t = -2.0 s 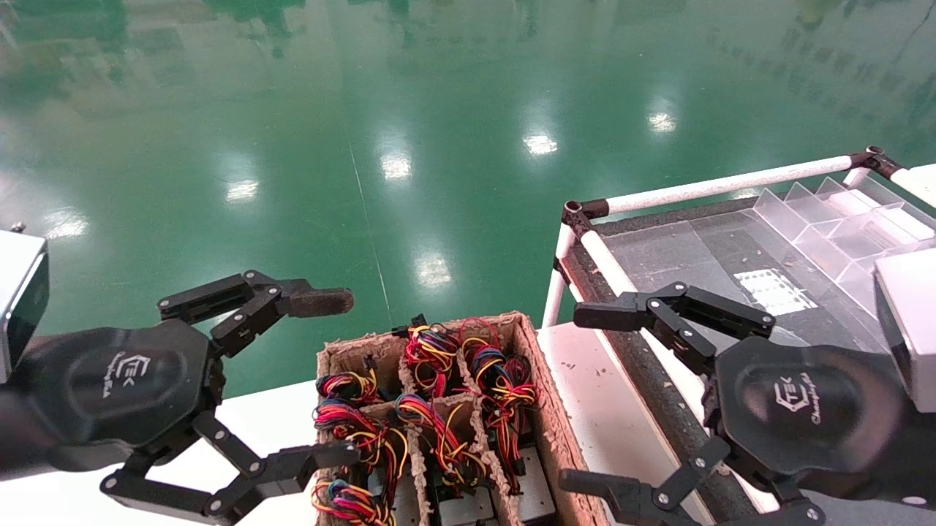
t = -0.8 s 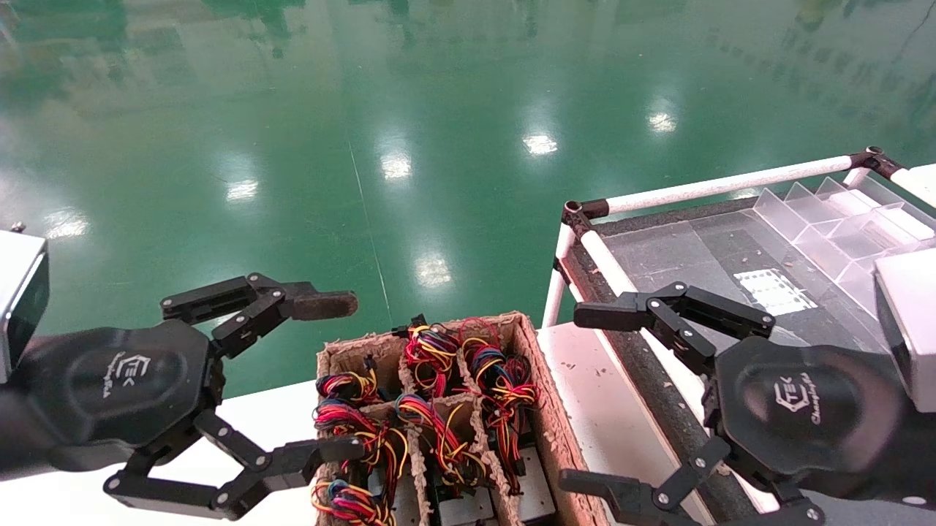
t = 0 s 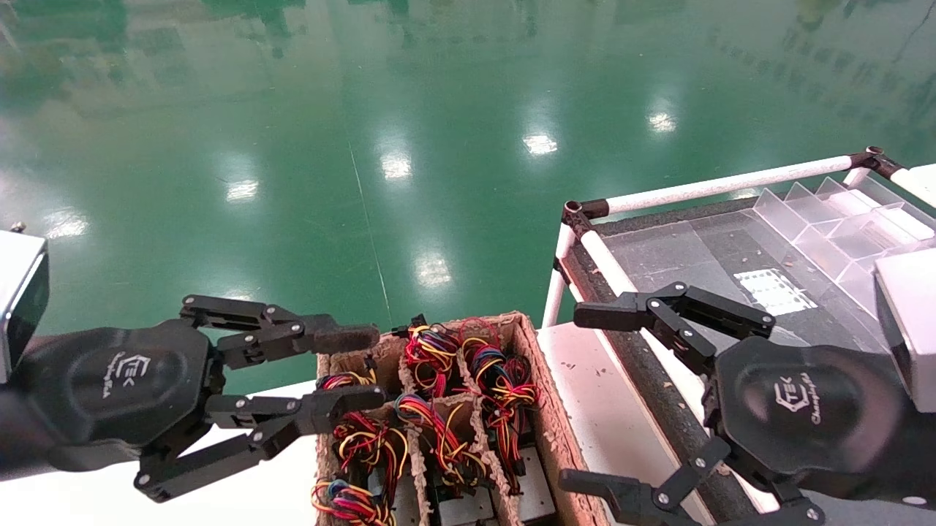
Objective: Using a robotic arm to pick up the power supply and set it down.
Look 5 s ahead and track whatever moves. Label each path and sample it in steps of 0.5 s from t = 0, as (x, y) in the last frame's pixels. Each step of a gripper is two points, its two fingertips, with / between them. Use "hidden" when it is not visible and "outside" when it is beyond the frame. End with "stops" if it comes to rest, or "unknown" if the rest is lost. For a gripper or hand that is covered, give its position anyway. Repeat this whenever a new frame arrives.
robot's left gripper: (270, 377)/(276, 316) (278, 354)/(279, 337) (278, 351)/(279, 339) (274, 369)/(277, 323) (256, 401)/(267, 299) (242, 419)/(257, 288) stops
robot's right gripper: (543, 490)/(552, 353) (543, 490)/(552, 353) (544, 486)/(553, 351) (540, 461)/(555, 354) (514, 451)/(527, 361) (505, 429)/(508, 353) (516, 426)/(512, 356) (517, 424)/(510, 359) (518, 413)/(512, 365) (520, 404)/(517, 382) (518, 391)/(517, 384)

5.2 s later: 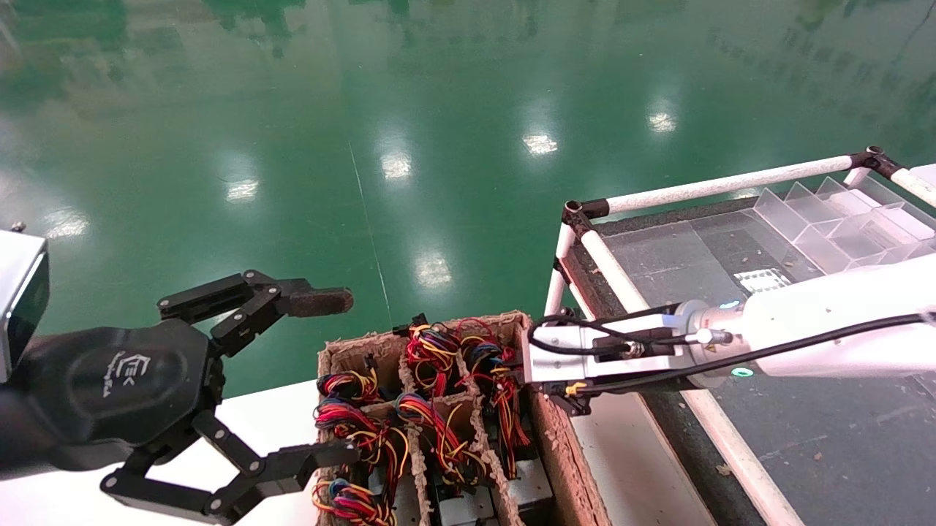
gray power supply with colored cables: (521, 466) (520, 444) (517, 399) (519, 324) (544, 237) (609, 193) (641, 195) (641, 209) (635, 213) (630, 216) (626, 217)
robot's right gripper: (513, 381)/(512, 375) (498, 334)/(498, 329) (489, 256)/(490, 250) (509, 164)/(511, 157) (568, 65)/(571, 58) (648, 38)/(652, 32) (687, 62)/(690, 57) (655, 89)/(658, 85) (634, 108)/(637, 103) (634, 117)/(642, 104) (623, 122)/(650, 90)

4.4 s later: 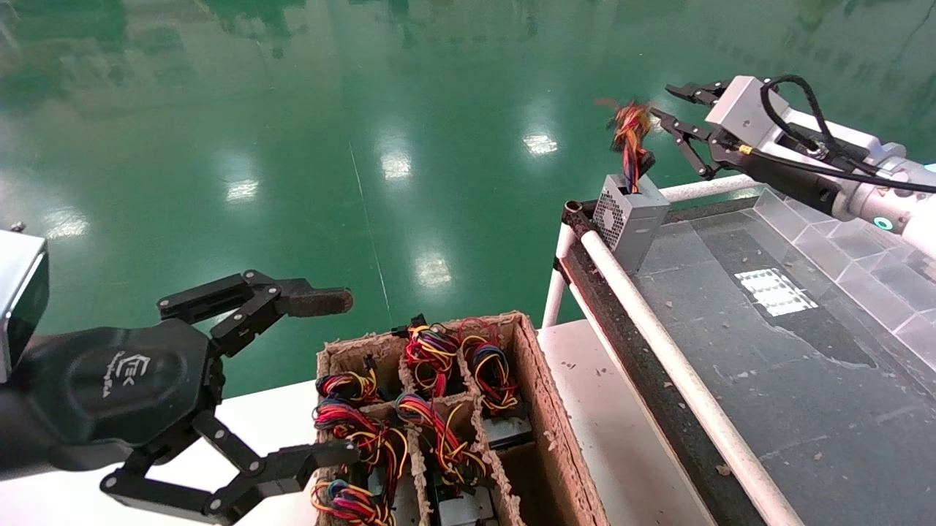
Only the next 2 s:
robot's right gripper: (634, 116)/(641, 105) (624, 122)/(646, 94) (633, 129)/(675, 81) (629, 159)/(674, 98) (596, 242)/(630, 166)

